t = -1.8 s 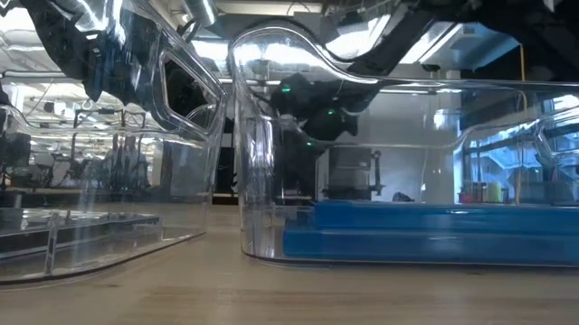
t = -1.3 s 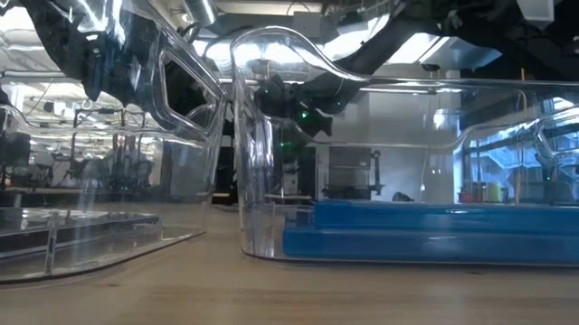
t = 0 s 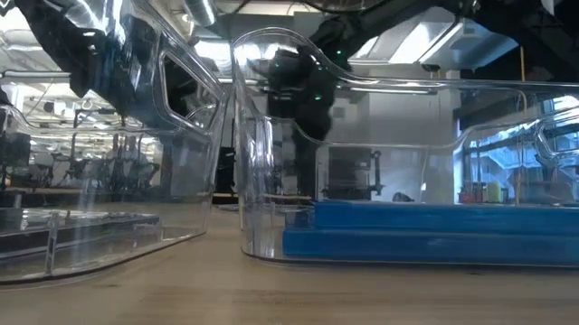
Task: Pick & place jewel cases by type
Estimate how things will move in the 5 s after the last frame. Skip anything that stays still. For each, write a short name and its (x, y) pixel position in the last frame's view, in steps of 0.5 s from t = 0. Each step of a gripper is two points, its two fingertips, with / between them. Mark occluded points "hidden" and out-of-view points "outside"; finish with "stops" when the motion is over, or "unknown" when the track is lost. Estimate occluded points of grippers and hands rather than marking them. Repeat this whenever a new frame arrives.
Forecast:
robot's left gripper: (212, 151)/(212, 147) (205, 169)/(204, 170) (199, 181)/(198, 183) (199, 181)/(198, 183) (199, 178)/(195, 185) (204, 202)/(201, 210) (204, 206)/(203, 213) (200, 210)/(202, 214) stops
robot's right gripper: (293, 173)/(292, 174) (317, 184)/(313, 183) (321, 207)/(314, 203) (315, 213)/(310, 208) (309, 212)/(306, 208) (307, 212)/(304, 208) (306, 212)/(303, 209) (307, 214)/(303, 210) (305, 212)/(301, 209) (309, 202)/(302, 196) (309, 189)/(304, 188)

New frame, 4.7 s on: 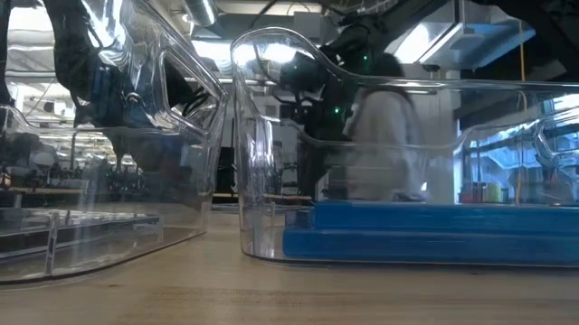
black jewel case: (252, 208) (252, 208) (252, 208) (252, 208) (252, 208) (252, 208) (253, 207) (255, 206) (255, 199) (256, 193) (258, 186)
robot's left gripper: (198, 212)/(199, 217) (198, 212)/(200, 217) (199, 211)/(200, 217) (207, 203)/(202, 213) (202, 211)/(203, 214) (208, 210)/(207, 211) (213, 206)/(210, 210) (217, 202)/(212, 209) (220, 192)/(216, 201) (232, 167)/(229, 177) (245, 147)/(243, 157)
robot's right gripper: (308, 186)/(303, 183) (307, 196)/(302, 195) (307, 212)/(302, 209) stops

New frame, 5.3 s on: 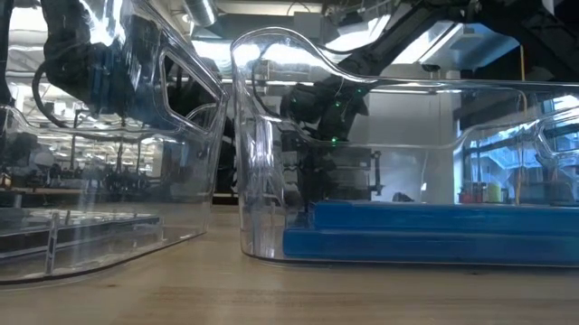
black jewel case: (259, 182) (257, 178) (257, 176) (257, 175) (258, 169) (259, 158) (260, 141) (260, 106) (260, 70) (228, 2) hidden
robot's left gripper: (248, 142)/(245, 153) (254, 135)/(250, 148) (256, 131)/(252, 143) (256, 128)/(252, 143) (252, 152)/(247, 162) (248, 147)/(244, 155) (246, 143)/(244, 148) (247, 123)/(246, 127) (238, 69)/(238, 74) outside outside
robot's right gripper: (304, 213)/(298, 209) (301, 214)/(294, 209) (301, 214)/(293, 210) (301, 215)/(292, 210) (300, 215)/(292, 210) (300, 215)/(292, 210) (305, 186)/(298, 181) (317, 104)/(315, 101) (336, 64)/(338, 64) (332, 63)/(335, 63) (326, 58)/(331, 59)

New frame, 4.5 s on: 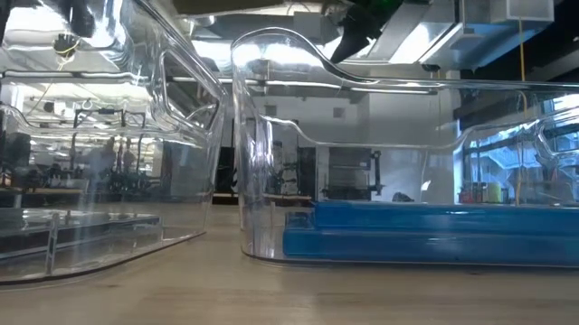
black jewel case: (228, 2) hidden (50, 5) (61, 108) (67, 81) (74, 62) (72, 72) (46, 97) (29, 144) (24, 167) (59, 190)
clear plastic bin: (95, 149) (95, 149) (95, 149) (98, 148) (101, 147) (105, 145) (109, 146) (103, 148) (96, 149) stops
robot's left gripper: outside outside outside (8, 37)/outside (25, 23)/(8, 23) outside outside outside outside outside outside
robot's right gripper: (332, 63)/(335, 63) (326, 58)/(331, 59) (323, 62)/(329, 64) (315, 83)/(320, 83) stops

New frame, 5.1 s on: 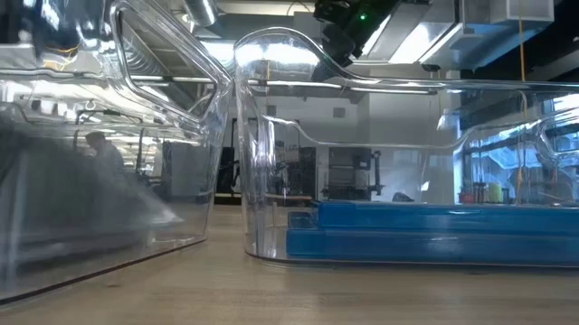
black jewel case: (68, 194) (73, 206) (77, 215) stops
robot's left gripper: (29, 54)/outside (150, 58)/(129, 59) (203, 69)/(200, 66) (242, 82)/(238, 81) (269, 139)/(270, 138) (274, 136)/(275, 135) (272, 139)/(273, 139) (268, 148)/(268, 147) (266, 150)/(266, 150) (253, 170)/(251, 172) (250, 186)/(245, 190)
robot's right gripper: (313, 81)/(318, 81) (313, 80)/(318, 81) (314, 95)/(319, 98) (350, 144)/(362, 142) (381, 170)/(398, 167) (401, 199)/(417, 193) (416, 214)/(432, 207) (398, 218)/(412, 211) (341, 211)/(352, 213) (303, 203)/(312, 206) (329, 162)/(341, 171)

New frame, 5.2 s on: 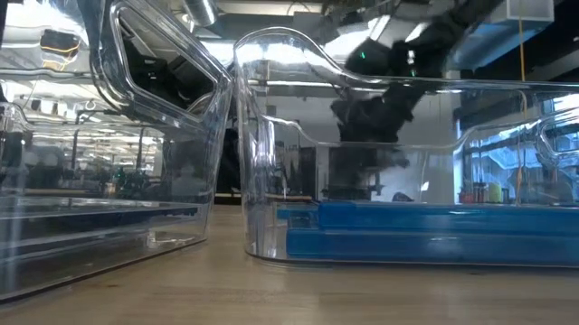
blue jewel case: (324, 212) (324, 212) (324, 212) (324, 212) (334, 201) (335, 195) (333, 187) (325, 172) (316, 153) (322, 116) (332, 85)
robot's left gripper: (252, 184)/(247, 189) (256, 180)/(249, 186) (258, 178)/(251, 185) (263, 202)/(259, 207) (283, 214)/(282, 215) (281, 216)/(280, 217) (284, 206)/(284, 207) (273, 164)/(273, 166) (239, 87)/(240, 89) (216, 113)/(217, 114) (216, 117)/(217, 118)
robot's right gripper: (335, 171)/(351, 182) (347, 192)/(364, 203) (345, 196)/(364, 209) (341, 204)/(359, 219) (332, 195)/(349, 213) (329, 186)/(341, 206) (332, 186)/(336, 193) (325, 174)/(326, 178) (311, 155)/(311, 155) (324, 114)/(324, 114) (367, 65)/(367, 65)

